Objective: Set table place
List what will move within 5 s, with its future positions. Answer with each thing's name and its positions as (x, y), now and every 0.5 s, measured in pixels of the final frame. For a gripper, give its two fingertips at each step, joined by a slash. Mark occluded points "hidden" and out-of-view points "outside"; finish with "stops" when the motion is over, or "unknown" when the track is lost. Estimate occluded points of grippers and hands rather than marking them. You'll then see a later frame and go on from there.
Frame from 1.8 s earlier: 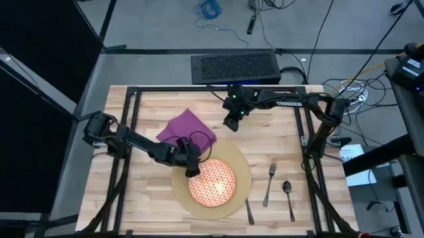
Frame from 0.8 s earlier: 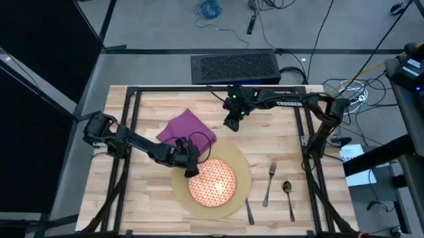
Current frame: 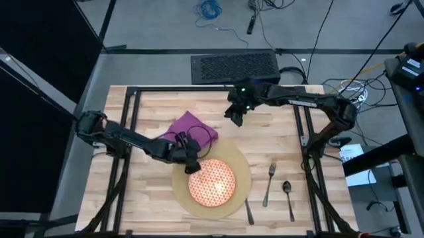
purple cloth napkin: (188, 134) (188, 130) (182, 126) (179, 125) (177, 124) (175, 124) (175, 124) (176, 132) (177, 142) (177, 149) (173, 150)
left gripper: (190, 150)/(191, 152) (185, 139)/(185, 141) (178, 132)/(179, 134) (174, 129)/(176, 131) (171, 127)/(172, 129) (170, 124)/(172, 129) (173, 121)/(179, 131) (173, 128)/(178, 139) (171, 138)/(175, 149) (168, 145)/(170, 157) (162, 149)/(163, 160)
right gripper: (228, 106)/(224, 116) (231, 108)/(230, 112) (232, 109)/(231, 114) (231, 114)/(230, 118) (229, 118)/(229, 123) (229, 124)/(229, 129) (230, 117)/(230, 122) (233, 115)/(233, 119) (237, 115)/(236, 119) (241, 113)/(240, 118) (246, 111)/(245, 115)

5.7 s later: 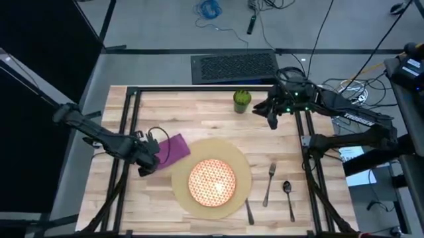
purple cloth napkin: (167, 152) (167, 153) (169, 159) (169, 165) (169, 166) (167, 164) (166, 163) stops
left gripper: (155, 155)/(152, 165) (157, 159)/(155, 163) (164, 169)/(163, 172) (172, 156)/(170, 161) (176, 147)/(175, 151) (174, 145)/(173, 147) (171, 143)/(170, 145) (166, 143)/(166, 146) (169, 143)/(168, 147) (162, 167)/(161, 170) (162, 175)/(161, 178)
right gripper: (253, 107)/(252, 112) (252, 110)/(251, 116) (252, 112)/(252, 117) (252, 112)/(252, 117) (252, 116)/(252, 121) (252, 116)/(251, 121) (252, 115)/(251, 120) (251, 114)/(251, 120) stops

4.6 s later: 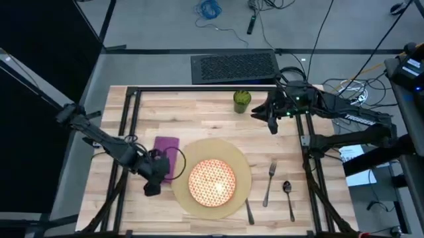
purple cloth napkin: (164, 160) (163, 161) (163, 162) (162, 169) (162, 174) stops
left gripper: (161, 172)/(160, 175) (163, 176)/(161, 179) (164, 181)/(162, 184) (164, 187)/(162, 189) (163, 191)/(162, 194) (163, 189)/(161, 194) (176, 163)/(177, 176) (172, 149)/(178, 161) (168, 144)/(176, 155) stops
right gripper: (251, 110)/(250, 116) (252, 111)/(251, 116) (252, 111)/(251, 116) (252, 111)/(251, 116) (252, 111)/(251, 116) (252, 111)/(251, 116) (253, 113)/(252, 118) (253, 144)/(252, 148) (251, 179)/(249, 183) (250, 201)/(245, 205) (250, 207)/(246, 209)

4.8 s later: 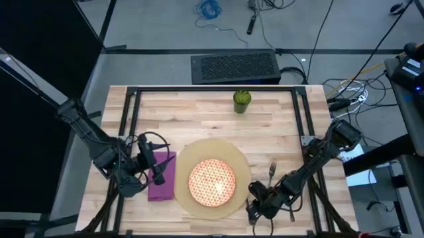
metal fork: (270, 184) (270, 184) (270, 184) (271, 184) (271, 184) (271, 184) (271, 184) (271, 184) (271, 184) (269, 184) (259, 178)
metal table knife: (246, 200) (246, 200) (251, 193) (256, 184) stops
right gripper: (250, 206)/(246, 209) (249, 208)/(246, 210) (253, 202)/(250, 203) (258, 194)/(255, 194) (261, 188)/(257, 189) (262, 186)/(256, 188) (265, 185)/(258, 187) (268, 186)/(261, 188) (271, 187)/(264, 189) (270, 186)/(266, 189) (261, 181)/(258, 183)

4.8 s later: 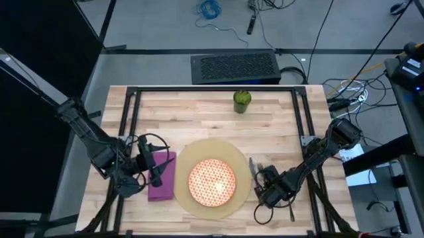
metal fork: (266, 184) (247, 170) (228, 157) (213, 146) (212, 144) (211, 145) (210, 144) (209, 142) (200, 134) (170, 157) (162, 182)
left gripper: (170, 147)/(175, 158) (179, 143)/(184, 154) (189, 139)/(193, 150) (199, 137)/(202, 148) (208, 139)/(209, 150) (209, 135)/(210, 146) (211, 137)/(211, 147) (212, 140)/(212, 142) (203, 132)/(203, 134) (172, 155)/(172, 157) (166, 182)/(166, 184)
right gripper: (268, 186)/(266, 188) (249, 173)/(247, 175) (230, 160)/(229, 162) (213, 149)/(213, 151) (211, 146)/(211, 148) (210, 147)/(210, 149) (208, 146)/(208, 148) (207, 143)/(207, 146) (211, 137)/(209, 144) (222, 129)/(219, 137) (221, 136)/(218, 144)

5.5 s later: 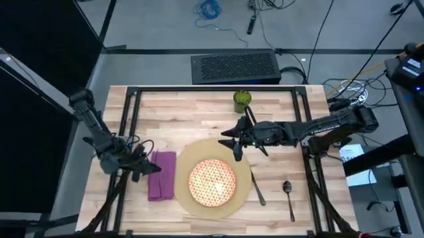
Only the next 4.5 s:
metal fork: (158, 171) (159, 171) (160, 172) (161, 174) (164, 174) (167, 173) stops

